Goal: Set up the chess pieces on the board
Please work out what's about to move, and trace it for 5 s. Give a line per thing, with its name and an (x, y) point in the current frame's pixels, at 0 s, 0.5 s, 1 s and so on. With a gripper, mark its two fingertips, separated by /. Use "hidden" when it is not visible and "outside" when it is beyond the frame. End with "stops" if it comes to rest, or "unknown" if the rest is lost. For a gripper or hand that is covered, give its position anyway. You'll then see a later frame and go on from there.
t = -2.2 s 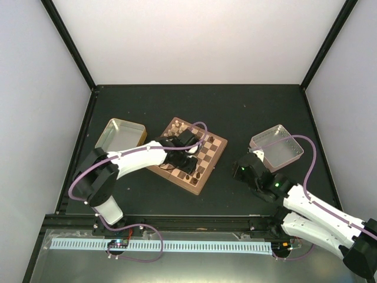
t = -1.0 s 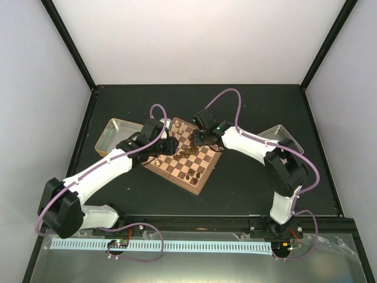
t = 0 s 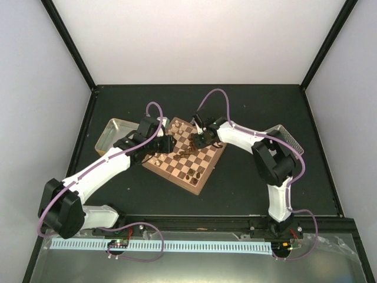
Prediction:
dark chess piece: hidden hidden (197, 139) (193, 143) (192, 147) hidden hidden hidden hidden (212, 145) (212, 145)
dark chess pawn: (194, 149) (202, 157) (211, 166) (227, 175) stops
tall dark chess piece: (178, 156) (177, 162) (176, 167) stops
dark chess pawn: (185, 156) (183, 163) (182, 170) stops
robot's left gripper: (165, 141)/(175, 142) (167, 142)/(177, 142) (177, 140)/(186, 140) (187, 137)/(192, 139) (190, 144)/(192, 146) (191, 146)/(192, 147) (191, 142)/(192, 143) (206, 137)/(208, 137) (208, 144)/(210, 145) (210, 143)/(212, 143) (209, 142)/(213, 143)
robot's right gripper: (198, 143)/(203, 141) (199, 144)/(201, 143) (197, 139)/(199, 138) (192, 148)/(193, 146) (193, 149)/(194, 146) (194, 151)/(194, 149) (200, 151)/(207, 143) (226, 148)/(239, 149) (238, 149)/(253, 151) (239, 150)/(256, 153) (241, 150)/(258, 152)

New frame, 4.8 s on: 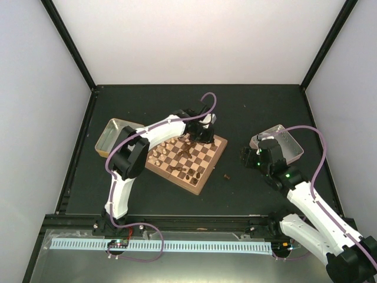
robot's left gripper: (211, 142)/(213, 142) (209, 143)/(213, 143) (209, 143)/(216, 144) (205, 142)/(214, 143) (209, 144)/(217, 145) (211, 144)/(214, 144) (213, 145)/(216, 146) (206, 146)/(216, 148) (195, 137)/(207, 139) (190, 141)/(201, 143) (188, 143)/(199, 145)
robot's right gripper: (240, 150)/(257, 153) (241, 150)/(258, 152) (242, 149)/(259, 152) (243, 150)/(260, 153) (243, 151)/(260, 155) (243, 151)/(260, 155) (243, 152)/(259, 156) (238, 157)/(253, 160) (228, 176)/(240, 177) (223, 177)/(230, 176) (222, 179)/(229, 178)

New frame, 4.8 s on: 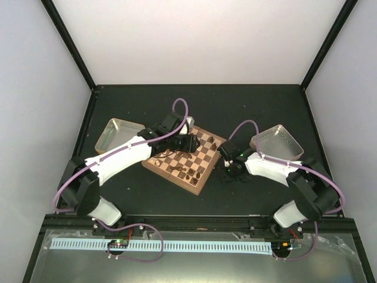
dark chess pawn: hidden hidden (211, 153) (206, 151) (204, 151) (205, 148) (205, 137) (205, 132) (205, 131) (209, 131) (214, 131)
robot's left gripper: (188, 143)/(199, 144) (188, 144)/(199, 145) (187, 147)/(198, 146) (200, 146)/(206, 144) (203, 150)/(207, 148) (204, 148)/(206, 147) (203, 133)/(204, 132) (203, 127)/(203, 125) (204, 129)/(204, 127) (203, 132)/(203, 128) (171, 134)/(182, 130)
robot's right gripper: (222, 178)/(229, 177) (225, 179)/(227, 179) (217, 161)/(218, 161) (204, 155)/(205, 154) (203, 153)/(204, 152) (203, 153)/(209, 147) (210, 140)/(214, 138) (206, 136)/(208, 135) (204, 133)/(205, 133) (207, 134)/(207, 134) (221, 139)/(222, 139)

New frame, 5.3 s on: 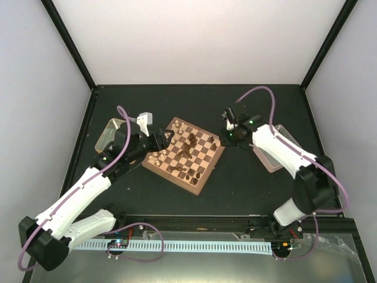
robot's left gripper: (160, 134)/(173, 132) (151, 137)/(166, 135) (147, 136)/(163, 134) (149, 137)/(164, 135) (150, 137)/(165, 136) (151, 138)/(166, 136) (152, 138)/(167, 137) (147, 135)/(162, 134) (127, 135)/(141, 130) stops
robot's right gripper: (224, 140)/(225, 140) (215, 137)/(217, 136) (209, 142)/(210, 141) (208, 144)/(209, 144) (208, 146)/(209, 145) (206, 145)/(209, 143) (206, 145)/(210, 143) (194, 141)/(200, 138) (174, 169)/(179, 164) (176, 170)/(180, 165) (178, 170)/(180, 168)

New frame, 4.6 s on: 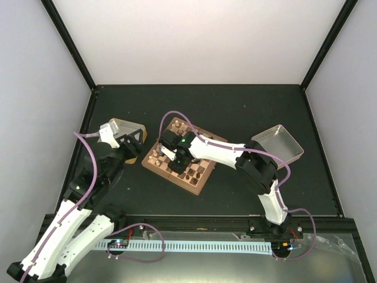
tall dark chess piece: hidden hidden (174, 154) (176, 145) (176, 144) (179, 142) (181, 131) (181, 129) (181, 130) (180, 131) (170, 140)
dark chess pawn: hidden hidden hidden (180, 147) (181, 146) (184, 144) (188, 133) (188, 130) (187, 131) (188, 133) (199, 132)
robot's left gripper: (126, 136)/(141, 130) (127, 137)/(142, 131) (144, 144)/(158, 137) (169, 143)/(174, 142) (173, 144)/(174, 143) (175, 142)/(176, 142) (177, 129)/(177, 128) (177, 129)/(177, 128) (177, 129)/(177, 128) (177, 130)/(177, 129) (162, 140)/(164, 139)
robot's right gripper: (176, 170)/(180, 165) (178, 170)/(179, 167) (176, 156)/(178, 153) (176, 149)/(178, 147) (177, 149)/(179, 146) (189, 140)/(200, 134) (192, 131)/(194, 134) (192, 129)/(192, 130) (191, 132)/(191, 134) (193, 133)/(193, 134) (206, 144)/(207, 144)

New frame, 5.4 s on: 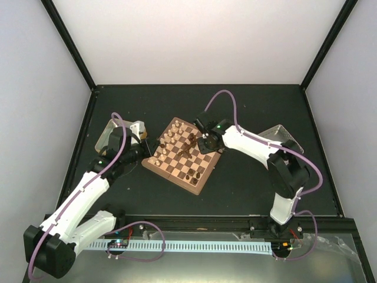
tall dark chess piece: (162, 145) (162, 145) (162, 145) (172, 149) (192, 157) (204, 162) hidden hidden (200, 161) hidden hidden
robot's left gripper: (157, 143)/(158, 143) (156, 143)/(158, 142) (157, 143)/(158, 143) (160, 145)/(161, 145) (185, 152)/(186, 152) (209, 158)/(211, 159) (202, 156)/(204, 157) (193, 156)/(205, 160) (161, 133)/(178, 136) (135, 135)/(155, 137) (134, 136)/(155, 138)
robot's right gripper: (207, 148)/(208, 147) (206, 149)/(207, 148) (204, 150)/(207, 149) (201, 148)/(208, 146) (220, 144)/(230, 144) (238, 147)/(249, 149) (241, 151)/(252, 154) (239, 152)/(249, 155) (217, 152)/(230, 153) (195, 156)/(207, 153) (198, 160)/(204, 158)

